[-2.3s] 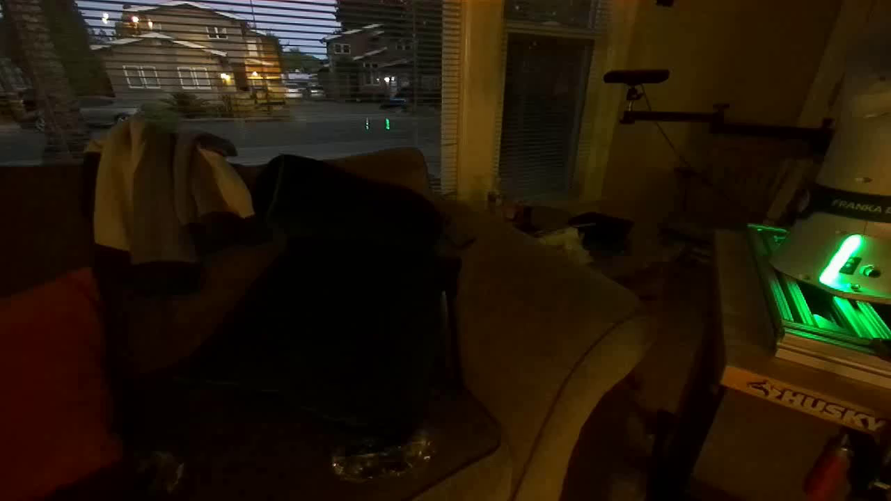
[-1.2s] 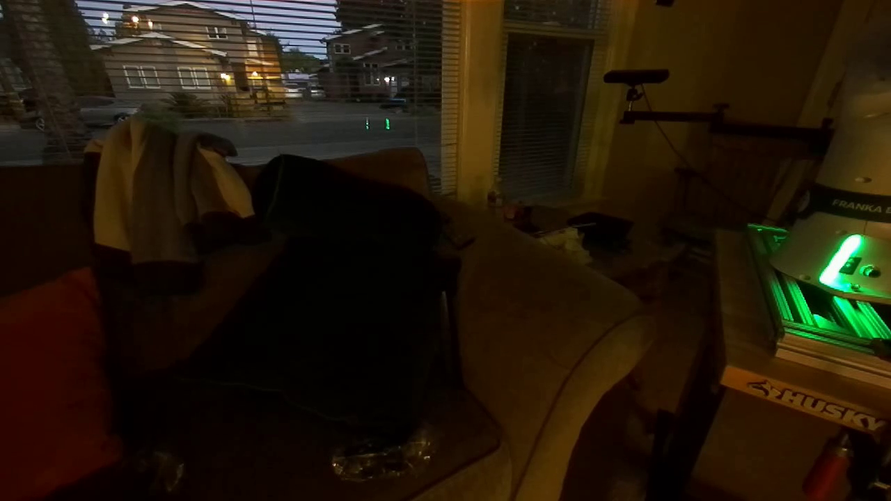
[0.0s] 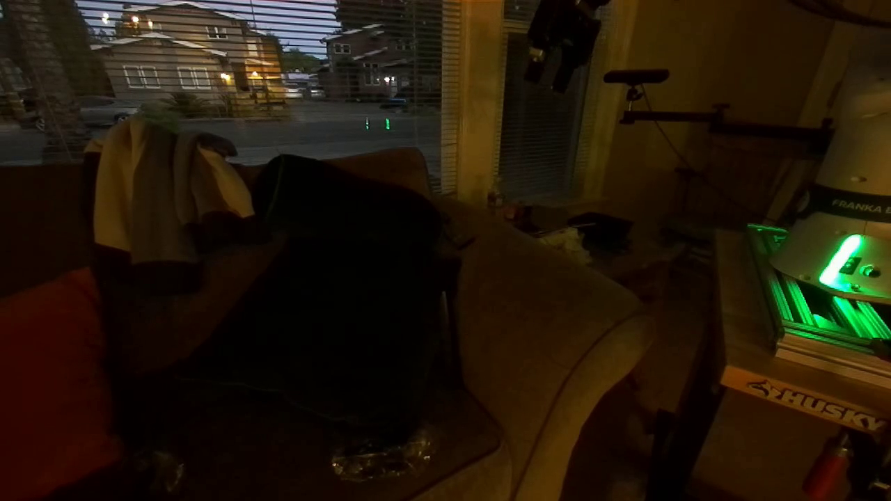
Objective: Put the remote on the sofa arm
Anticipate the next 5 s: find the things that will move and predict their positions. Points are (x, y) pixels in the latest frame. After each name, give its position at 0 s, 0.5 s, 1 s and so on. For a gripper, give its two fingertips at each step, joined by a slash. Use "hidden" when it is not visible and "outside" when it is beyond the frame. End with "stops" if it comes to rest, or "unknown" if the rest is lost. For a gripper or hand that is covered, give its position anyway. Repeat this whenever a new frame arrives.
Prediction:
gripper: (556, 90)/(531, 80) (523, 134)/(492, 126) (506, 173)/(468, 166) (503, 209)/(461, 205) (501, 214)/(459, 212) (506, 223)/(465, 222) (498, 243)/(456, 240) (486, 260)/(444, 256) (483, 276)/(441, 274) (483, 282)/(442, 280) (481, 286)/(439, 284)

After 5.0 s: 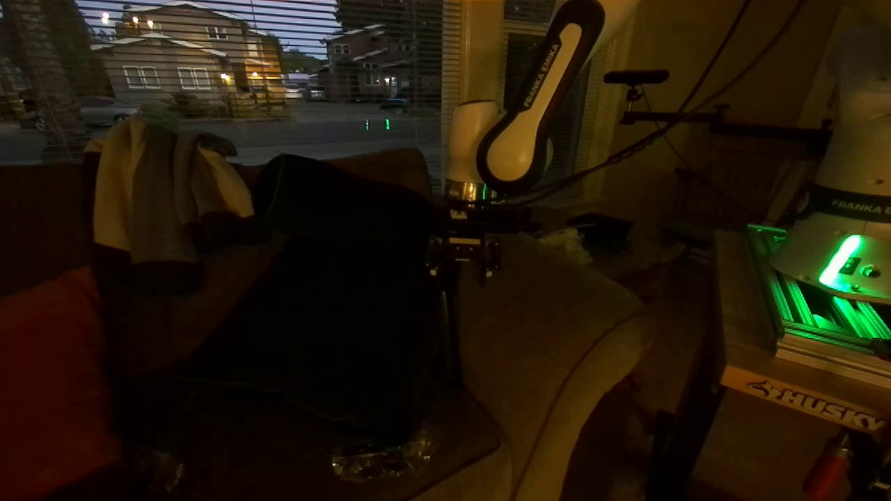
black remote control: (452, 341) (452, 341) (456, 341) (456, 341) (454, 341) (454, 341) (455, 341) (457, 341) (456, 340) (458, 311) (471, 268)
gripper: (481, 286)/(439, 284) (475, 289)/(446, 288) (461, 289)/(453, 289) (465, 291)/(447, 291) (478, 295)/(439, 296) (481, 297)/(442, 300) (471, 301)/(449, 303) (469, 298)/(447, 301) (462, 300)/(450, 302) (460, 280)/(447, 281) (478, 221)/(464, 220)

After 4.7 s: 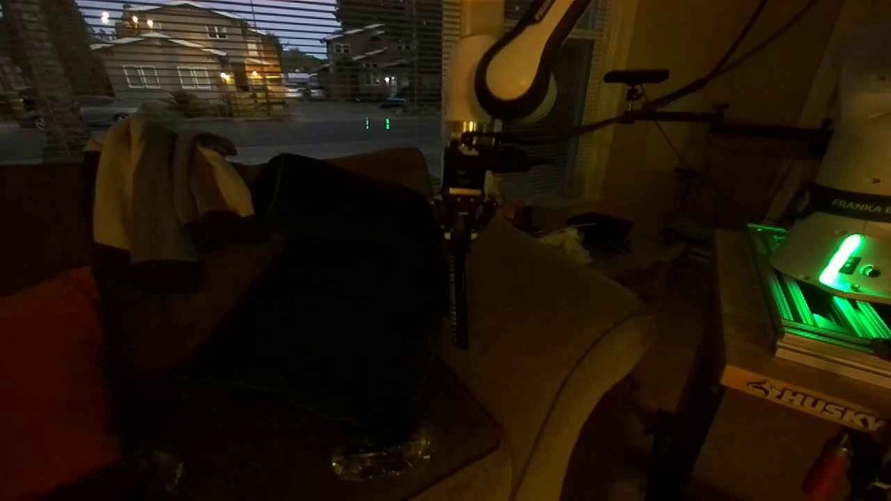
black remote control: (461, 289) (480, 249) (500, 240) (520, 233) (530, 231) (529, 233) (523, 237) (533, 249) stops
gripper: (466, 252)/(452, 252) (491, 205)/(478, 202) (524, 192)/(511, 188) (544, 196)/(532, 192) (546, 200)/(535, 195) (544, 204)/(533, 200) (529, 206)/(518, 203) (522, 231)/(511, 228) (517, 237)/(507, 235) (529, 238)/(508, 234) (554, 217)/(521, 212)

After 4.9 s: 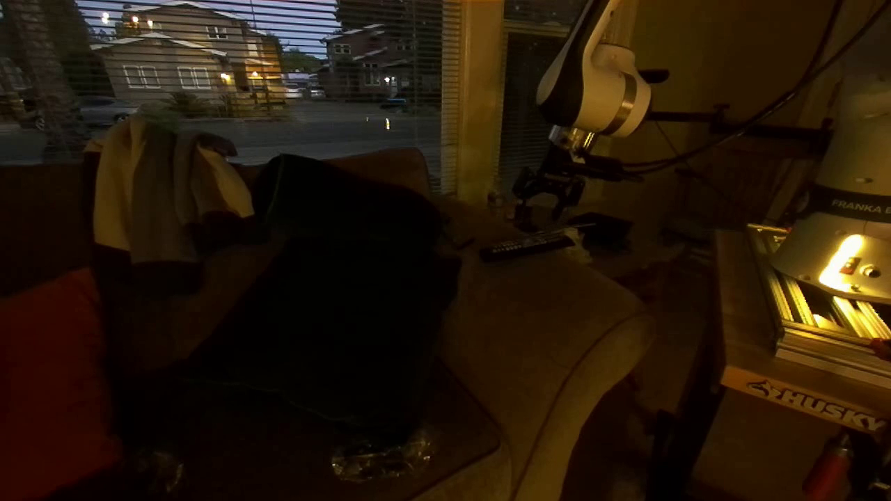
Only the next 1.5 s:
gripper: (553, 219)/(519, 214) (569, 221)/(536, 217) (570, 209)/(539, 208) (568, 195)/(537, 196)

